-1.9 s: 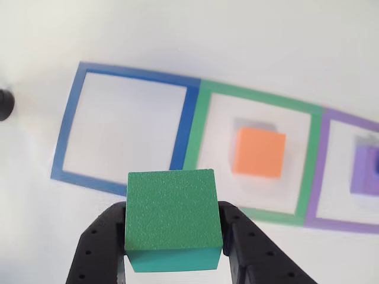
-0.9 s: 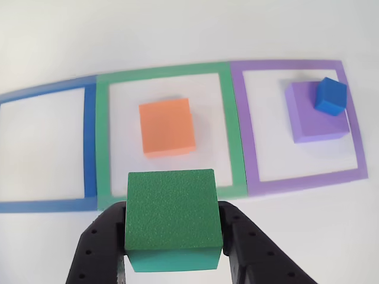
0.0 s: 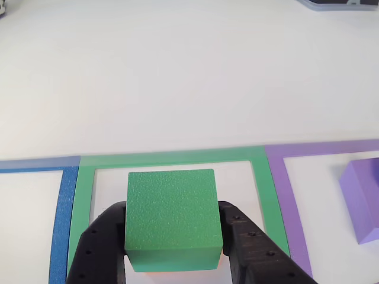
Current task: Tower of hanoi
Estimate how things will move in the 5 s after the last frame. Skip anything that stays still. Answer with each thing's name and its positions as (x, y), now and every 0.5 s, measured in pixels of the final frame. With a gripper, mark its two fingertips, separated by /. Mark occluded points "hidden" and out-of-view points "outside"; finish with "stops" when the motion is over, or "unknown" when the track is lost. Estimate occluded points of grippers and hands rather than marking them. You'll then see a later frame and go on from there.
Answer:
green cube: (173, 220) (173, 220) (171, 223) (162, 238) (156, 251) (134, 193) (101, 133) (65, 132) (17, 215) hidden hidden
small blue cube: hidden hidden hidden hidden (362, 204) (313, 147) (229, 77) (191, 54) (171, 124) (167, 168) (161, 172)
black gripper: (122, 205)/(223, 204) (122, 205)/(223, 204) (117, 205)/(222, 204) (98, 205)/(219, 204) (107, 204)/(219, 204) (174, 205)/(219, 204) (187, 206)/(219, 204) (152, 204)/(219, 204) (82, 207)/(219, 204) (45, 213)/(219, 204) (45, 213)/(219, 204)

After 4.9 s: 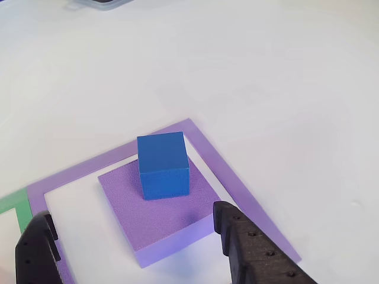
green cube: hidden hidden hidden hidden hidden hidden hidden (55, 254) (141, 143) (161, 187) (181, 230)
small blue cube: (163, 166) (155, 194) (155, 214) (160, 235) (183, 235) (187, 230) stops
black gripper: (45, 213)/(219, 204) (45, 213)/(219, 204) (49, 212)/(219, 204) (71, 208)/(219, 204) (101, 205)/(219, 204) (129, 204)/(220, 204) (149, 205)/(220, 204) stops

